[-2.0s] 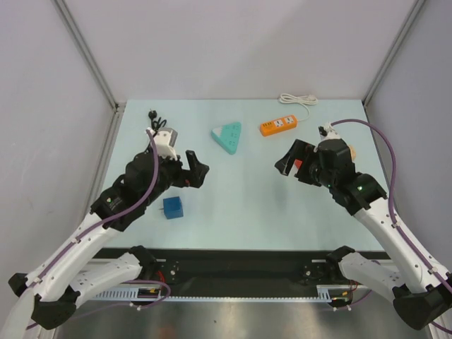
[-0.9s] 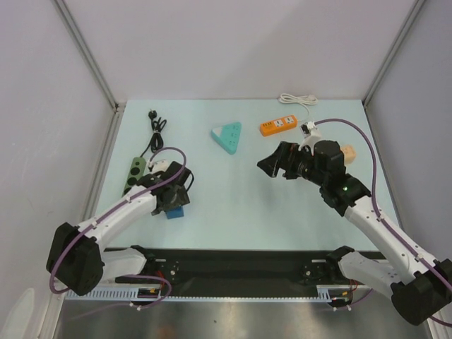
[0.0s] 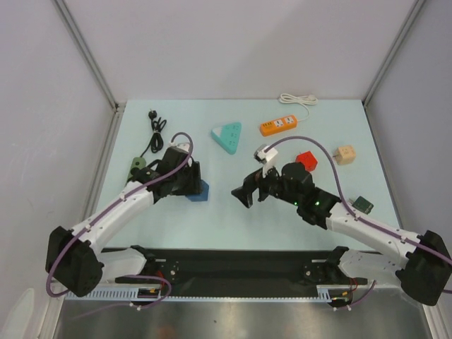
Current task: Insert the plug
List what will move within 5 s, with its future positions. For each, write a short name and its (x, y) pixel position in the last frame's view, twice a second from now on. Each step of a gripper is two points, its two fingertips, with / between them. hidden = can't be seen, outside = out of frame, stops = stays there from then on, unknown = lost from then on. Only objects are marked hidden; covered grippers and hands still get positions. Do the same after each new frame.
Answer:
blue cube plug adapter: (198, 191) (216, 188) (215, 191) (215, 193) (222, 196) (230, 194) (235, 191) (237, 192) (238, 191) (237, 190) (221, 178)
green power strip with black cord: (131, 188) (131, 188) (131, 188) (131, 188) (131, 188) (131, 188) (131, 188) (131, 188) (153, 187) (188, 190) (194, 191)
robot's left gripper: (187, 190)/(202, 189) (203, 186)/(215, 186) (205, 189)/(216, 189) (207, 192)/(218, 193) (204, 192)/(220, 193) (172, 150)/(196, 145) (118, 171)/(142, 167) (127, 181)/(147, 179) (150, 182)/(161, 181) (185, 183)/(196, 184) (168, 168)/(189, 159)
robot's right gripper: (233, 190)/(249, 175) (223, 201)/(234, 175) (215, 204)/(224, 176) (212, 205)/(218, 180) (210, 203)/(216, 184) (226, 202)/(234, 185) (227, 200)/(235, 182) (229, 200)/(237, 182) (230, 199)/(239, 181) (230, 198)/(239, 180) (210, 159)/(217, 144)

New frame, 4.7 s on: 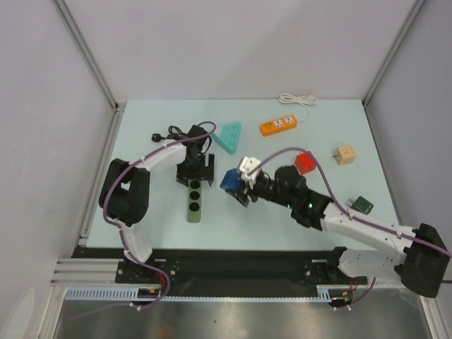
blue cube plug adapter: (232, 181) (212, 176) (196, 174) (191, 175) stops
robot's left gripper: (188, 185)/(209, 184) (153, 180)/(171, 167) (151, 186)/(168, 172) (149, 192)/(162, 175) stops
robot's right gripper: (226, 190)/(235, 173) (199, 160)/(203, 145) (198, 185)/(198, 171) (191, 184)/(190, 170) stops

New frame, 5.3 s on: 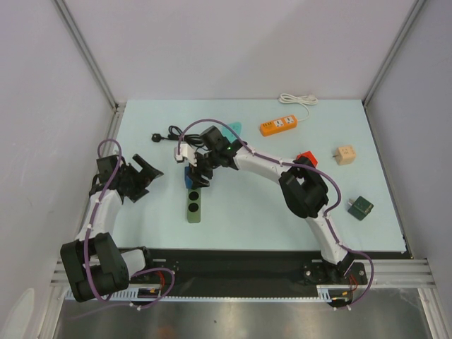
robot's left gripper: (148, 190)/(161, 174) (148, 190)/(161, 174) (148, 190)/(161, 174) (154, 186)/(163, 175) (172, 180)/(175, 177) (176, 180)/(182, 173) (176, 183)/(182, 175) (180, 180)/(186, 174) (183, 177)/(184, 175) stops
robot's right gripper: (192, 187)/(191, 173) (192, 188)/(191, 175) (191, 189)/(191, 175) (191, 191)/(191, 177) (191, 189)/(192, 176) (191, 190)/(193, 175) (191, 188)/(192, 168) (191, 174)/(192, 170) stops

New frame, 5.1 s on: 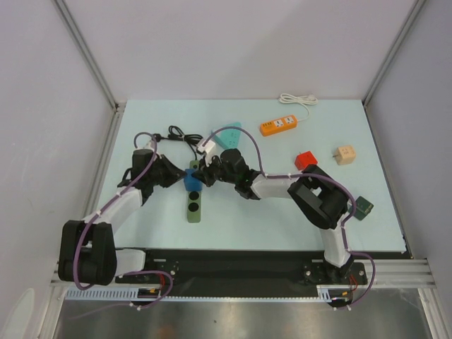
robot's left gripper: (185, 177)/(187, 176) (182, 177)/(187, 174) (175, 175)/(186, 167) (170, 177)/(180, 169) (167, 178)/(185, 169) (184, 179)/(205, 177) (185, 181)/(201, 179) (185, 177)/(200, 177) (185, 179)/(200, 178) (185, 177)/(200, 176) (179, 168)/(203, 166)
robot's right gripper: (193, 177)/(193, 177) (190, 176)/(190, 176) (191, 179)/(191, 179) (193, 179)/(193, 179) (198, 169)/(206, 161) (223, 158)/(236, 145) (230, 159)/(243, 148) (238, 159)/(251, 148) (244, 156)/(257, 147) (247, 152)/(261, 143) (251, 151)/(265, 142)

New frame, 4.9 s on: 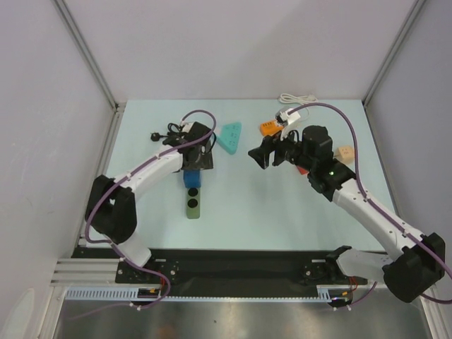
red cube plug adapter: (306, 162) (306, 162) (304, 162) (301, 162) (276, 165) (245, 167) (240, 167) (243, 165) (246, 158) (245, 154) (246, 135)
robot's left gripper: (180, 169)/(204, 166) (192, 146)/(216, 145) (201, 158)/(224, 160) (206, 161)/(227, 162) (216, 165)/(234, 165) (225, 166)/(240, 166) (229, 169)/(243, 169) (236, 168)/(244, 165) (244, 158)/(245, 153) (245, 158)/(243, 151) (244, 157)/(241, 146)
robot's right gripper: (249, 152)/(264, 142) (284, 152)/(301, 151) (298, 160)/(318, 158) (296, 164)/(310, 161) (258, 162)/(269, 149) (241, 177)/(249, 160) (234, 178)/(242, 161) (234, 175)/(245, 155) (237, 170)/(248, 146) (235, 167)/(244, 143) (234, 159)/(242, 141)

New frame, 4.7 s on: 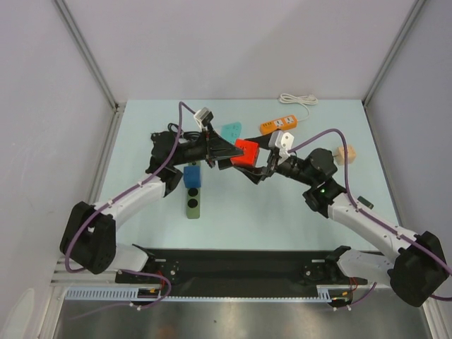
red cube plug adapter: (245, 153) (246, 127) (252, 120) (258, 127) (261, 129) (264, 128) (267, 128) (268, 130) (271, 135) (271, 144) (264, 141)
teal triangular power strip: (228, 136) (228, 136) (228, 136) (228, 136) (228, 136) (235, 138) (238, 139) (240, 142) (241, 148) (239, 155) (237, 155)
robot's left gripper: (246, 159)/(244, 151) (233, 147)/(231, 135) (200, 120)/(215, 112) (205, 135)/(220, 129) (209, 132)/(223, 128) (221, 130)/(222, 130) (218, 146)/(232, 142) (225, 146)/(232, 142) (228, 160)/(234, 156) (226, 172)/(230, 171) (223, 141)/(226, 140)
robot's right gripper: (234, 164)/(244, 140) (234, 145)/(242, 128) (245, 130)/(254, 117) (253, 137)/(262, 124) (254, 139)/(263, 126) (255, 137)/(265, 125) (259, 138)/(269, 125) (259, 140)/(269, 128) (263, 143)/(273, 131) (267, 154)/(278, 144) (260, 141)/(271, 134)

